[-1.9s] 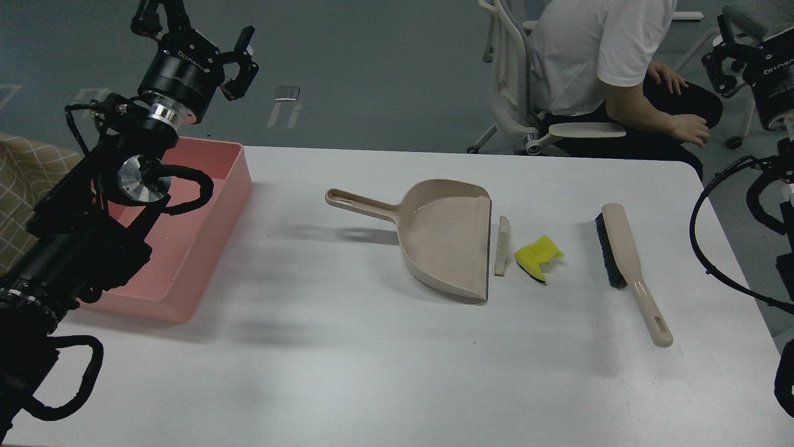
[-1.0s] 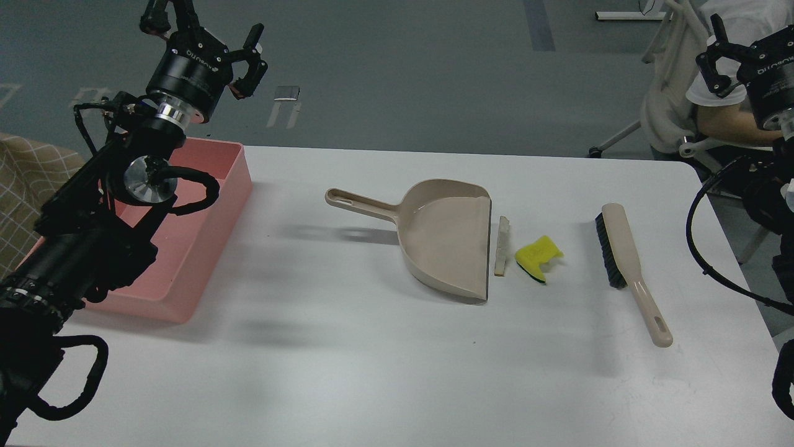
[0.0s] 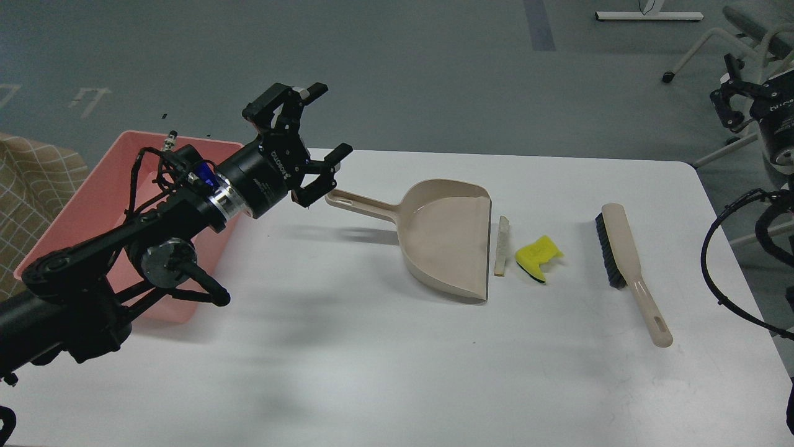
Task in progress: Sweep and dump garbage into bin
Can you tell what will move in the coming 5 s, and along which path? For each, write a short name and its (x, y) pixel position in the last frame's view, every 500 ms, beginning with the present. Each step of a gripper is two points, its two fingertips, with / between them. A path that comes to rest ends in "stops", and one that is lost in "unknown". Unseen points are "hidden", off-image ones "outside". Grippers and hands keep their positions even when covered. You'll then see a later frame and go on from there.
beige dustpan: (432, 235) (432, 235) (432, 235) (432, 235) (432, 235) (432, 235) (437, 229) (440, 218) (441, 224) (436, 230) (435, 229)
robot's left gripper: (317, 82)/(343, 137) (387, 183)/(391, 226) (364, 186)/(364, 225) (344, 182)/(342, 217) (346, 178)/(345, 202) (349, 185)/(348, 200) (351, 189)/(351, 189) (348, 169)/(348, 169) (356, 176)/(356, 176) (352, 182)/(352, 182) (352, 182)/(352, 182)
robot's right gripper: outside/(736, 52) outside/(751, 52) outside/(753, 49) outside/(750, 55) outside/(753, 60) outside/(752, 61) outside/(755, 62) outside/(784, 64) (751, 144)/outside (666, 235)/(714, 248) (631, 278)/(677, 286)

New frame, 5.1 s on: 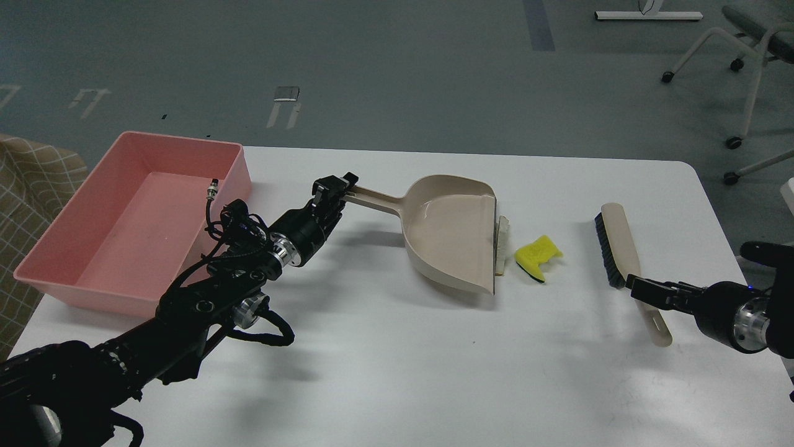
beige dustpan: (435, 228) (433, 228) (432, 228) (431, 233) (431, 233) (431, 246) (432, 250) (429, 250) (431, 256) (432, 236) (414, 163)
beige hand brush with black bristles: (629, 267) (630, 268) (628, 262) (552, 262) (486, 228) (560, 261) (576, 280) (522, 263) (542, 201) (612, 226) (662, 248)
yellow and green sponge piece: (537, 258) (537, 258) (537, 258) (518, 262) hidden (532, 272) (544, 281) (490, 268) (472, 264) (471, 241) (450, 169)
triangular bread slice: (502, 246) (502, 246) (502, 246) (499, 245) (493, 245) (491, 249) (495, 255) (455, 250) (446, 253) (446, 234) (428, 163)
robot's left gripper: (352, 182)/(352, 182) (349, 183)/(349, 183) (349, 183)/(349, 183) (347, 188)/(347, 188) (347, 188)/(347, 188) (345, 200)/(345, 200) (348, 200)/(348, 200) (346, 196)/(346, 196) (350, 204)/(350, 204) (348, 188)/(348, 188) (332, 131)/(332, 131)
robot's right gripper: (626, 282)/(672, 289) (629, 292)/(646, 294) (631, 285)/(631, 285) (552, 285)/(552, 285) (487, 246)/(487, 246) (570, 285)/(570, 285) (583, 303)/(583, 303) (524, 288)/(524, 288) (540, 222)/(540, 222) (630, 255)/(630, 255) (664, 270)/(664, 270)

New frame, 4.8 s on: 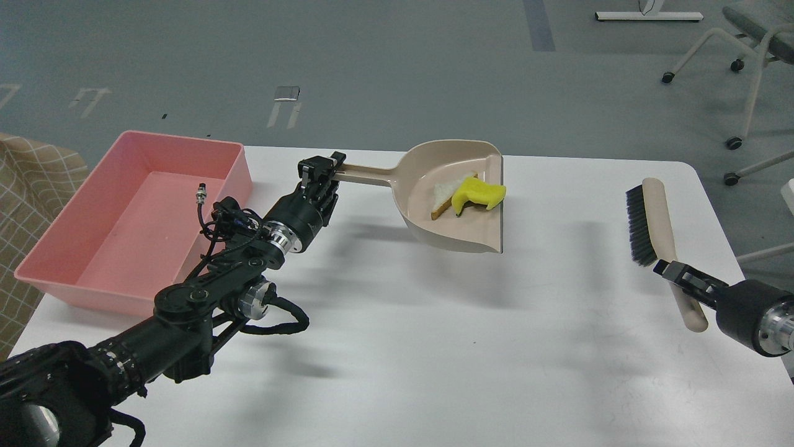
beige dustpan: (434, 194) (367, 93) (254, 78) (112, 123) (69, 173) (60, 190) (69, 187) (69, 171) (66, 141) (176, 84) (359, 118)
beige hand brush with black bristles: (661, 247) (663, 251) (664, 249) (664, 243) (658, 244) (654, 244) (653, 241) (652, 237) (651, 233) (663, 213) (707, 205)
yellow and green sponge piece: (478, 195) (387, 110) (262, 102) (119, 148) (87, 193) (103, 205) (159, 230) (183, 251) stops
triangular bread slice: (450, 195) (376, 90) (257, 75) (114, 121) (67, 174) (59, 190) (69, 182) (109, 197) (176, 225) (185, 228) (185, 227)
robot's left gripper: (340, 157)/(340, 157) (274, 77)/(274, 77) (112, 77)/(112, 77) outside outside outside outside outside outside outside (297, 61)/(297, 61)
robot's right gripper: (663, 270)/(663, 270) (665, 272)/(665, 272) (664, 272)/(664, 272) (660, 262)/(663, 265) (652, 263)/(654, 266) (650, 263)/(652, 265) (650, 261)/(652, 263) (647, 252)/(649, 254) (648, 252)/(650, 254) (660, 236)/(662, 238) (715, 226)/(718, 227)

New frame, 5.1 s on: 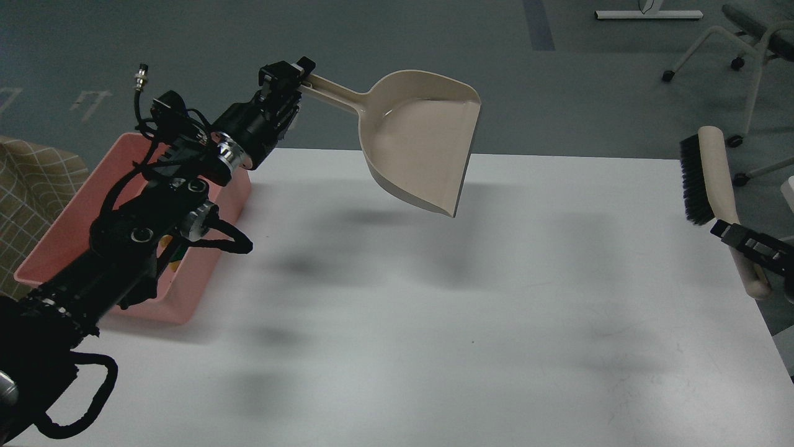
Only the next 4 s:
beige dustpan: (406, 133) (437, 216) (431, 224) (429, 227) (427, 233) stops
beige hand brush with black bristles: (720, 205) (717, 243) (678, 254) (661, 261) (648, 268) (642, 266) stops
robot's left gripper: (322, 81)/(322, 81) (352, 174)/(352, 174) (343, 187)/(343, 187) (343, 168)/(341, 195) (317, 159)/(315, 192) (265, 106)/(271, 148) (193, 23)/(217, 73) outside/(203, 18) outside/(152, 48)
robot's right gripper: (723, 233)/(726, 235) (716, 266)/(719, 267) (671, 278)/(674, 278) (658, 280)/(676, 285) (659, 269)/(682, 276) (700, 157)/(735, 186) (763, 54)/(744, 109) outside/(740, 77) (770, 17)/(696, 71)

